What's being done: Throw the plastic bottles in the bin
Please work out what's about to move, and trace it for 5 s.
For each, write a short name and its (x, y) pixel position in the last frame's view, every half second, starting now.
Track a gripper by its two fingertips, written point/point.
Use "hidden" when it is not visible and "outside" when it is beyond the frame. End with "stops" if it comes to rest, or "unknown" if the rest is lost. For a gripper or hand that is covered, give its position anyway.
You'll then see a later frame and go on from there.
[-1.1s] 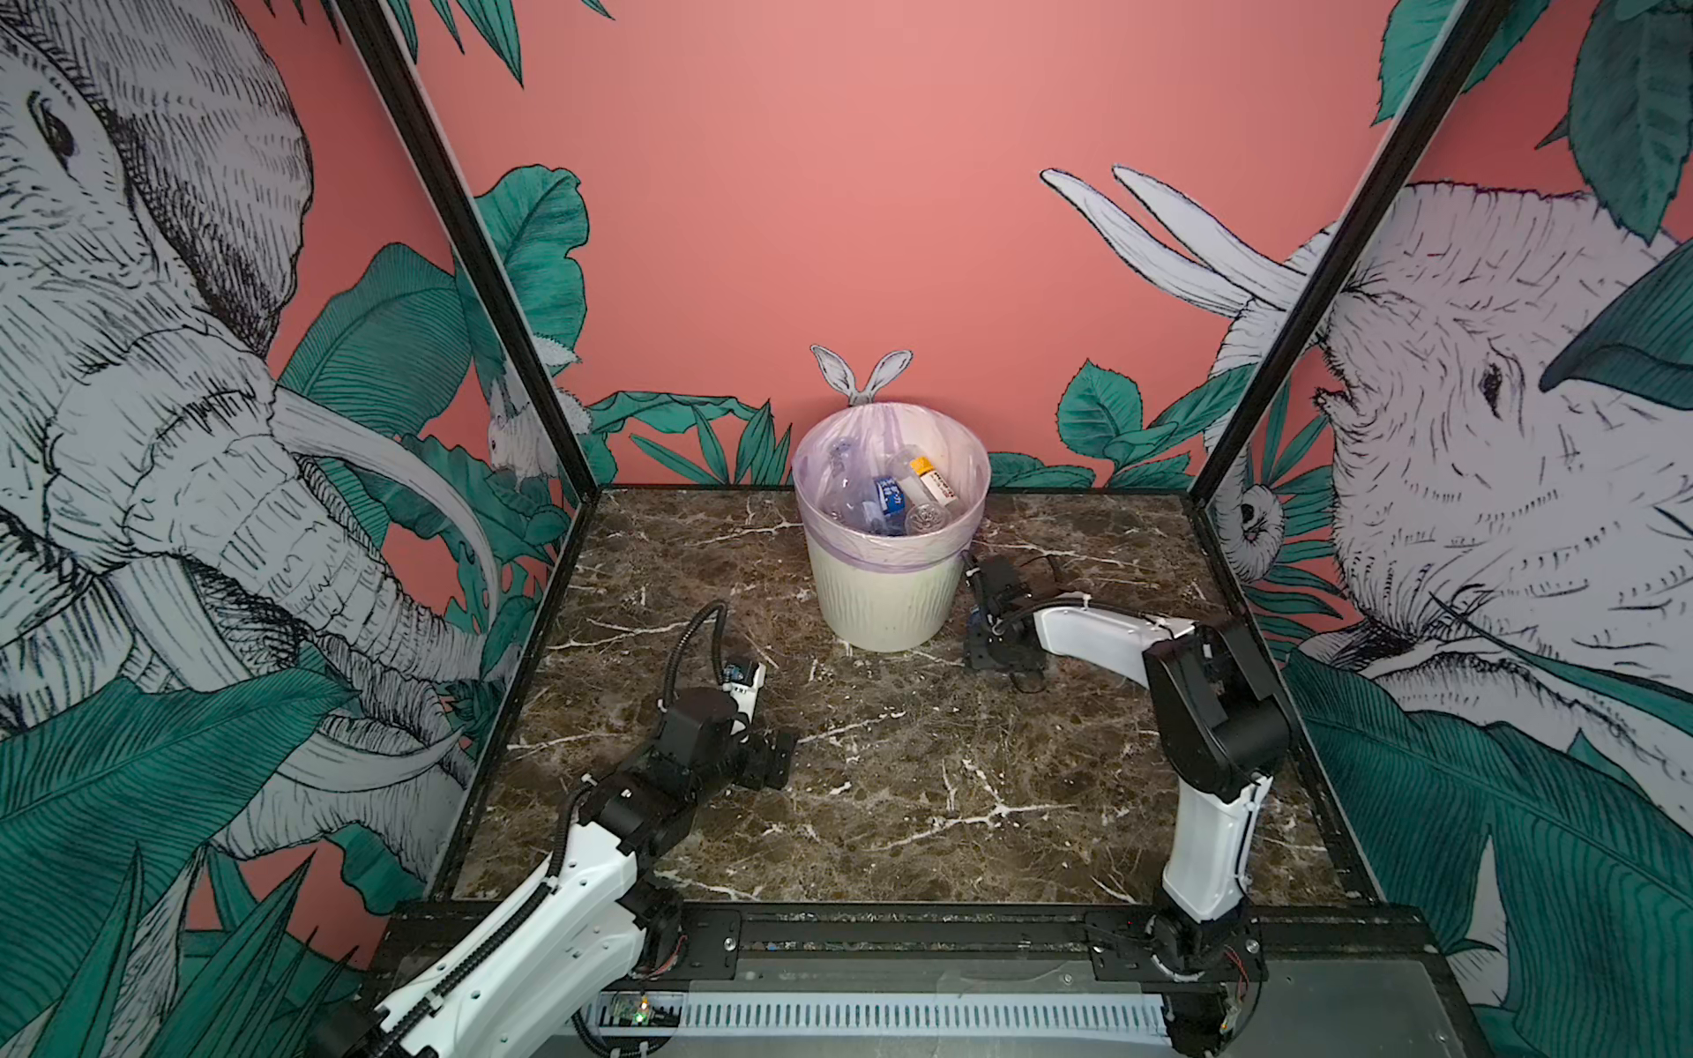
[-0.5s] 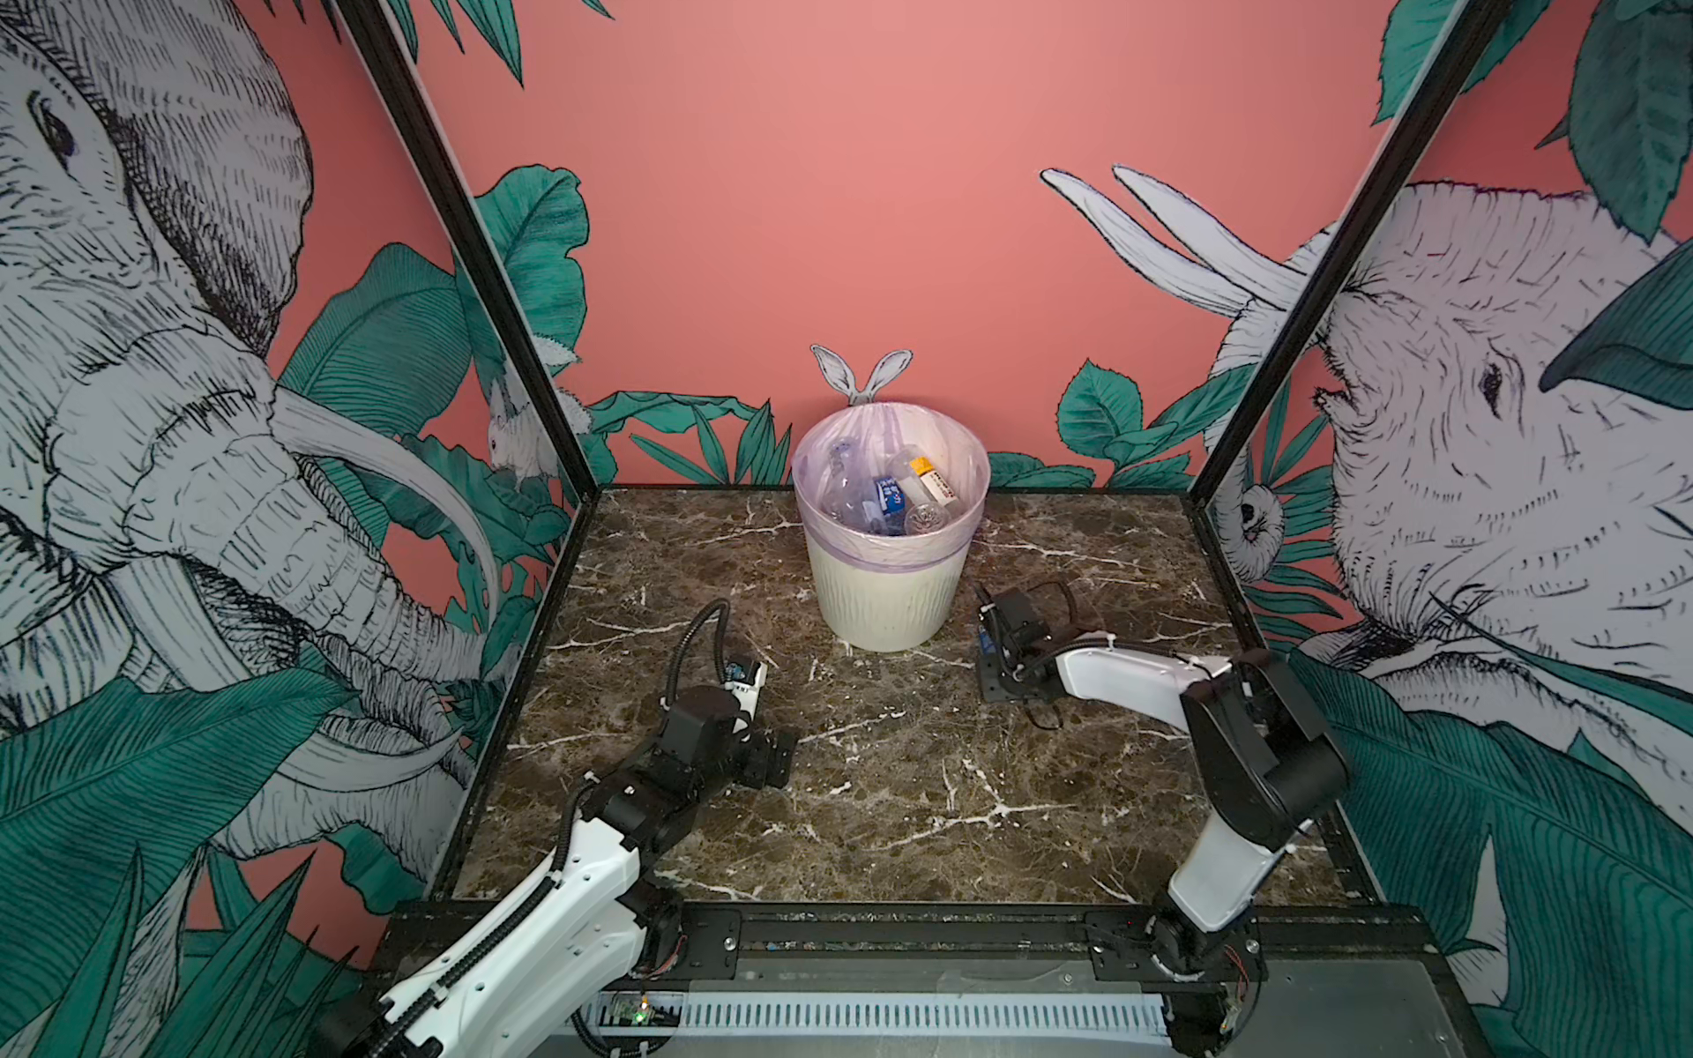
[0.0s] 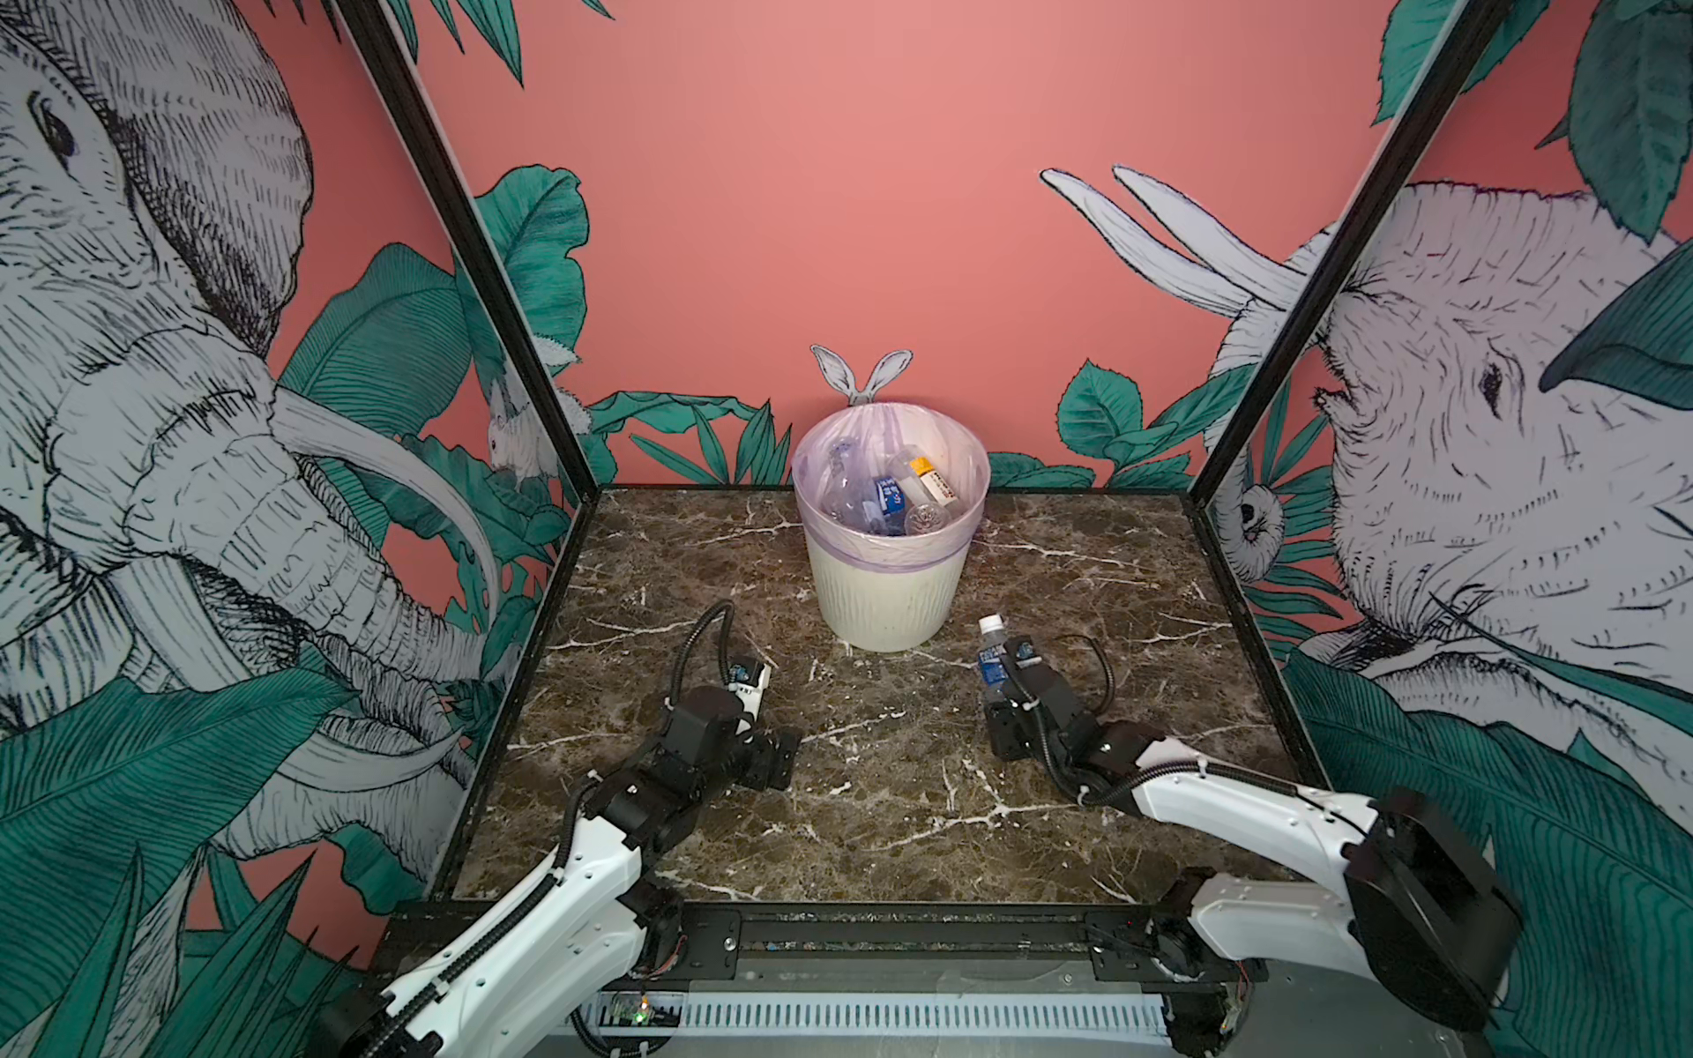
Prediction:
clear water bottle with blue label: (997, 667) (1025, 672) (1045, 591) (941, 469) (881, 473) (878, 495) stops
robot's left gripper: (738, 716)/(797, 734) (742, 719)/(800, 737) (742, 719)/(800, 738) (742, 717)/(800, 737) (740, 714)/(799, 733) (737, 710)/(798, 729) (736, 656)/(802, 671) (713, 625)/(782, 632) (673, 591)/(745, 594) (655, 628)/(722, 634) (658, 629)/(720, 637)
robot's right gripper: (987, 710)/(1022, 703) (1006, 720)/(1042, 711) (1017, 668)/(1056, 655) (935, 440)/(982, 426) (903, 433)/(976, 418) (998, 489)/(1072, 481) (1066, 555)/(1139, 558) (1092, 589)/(1164, 600) (1093, 607)/(1164, 617) (1086, 624)/(1154, 630) (1084, 629)/(1149, 632)

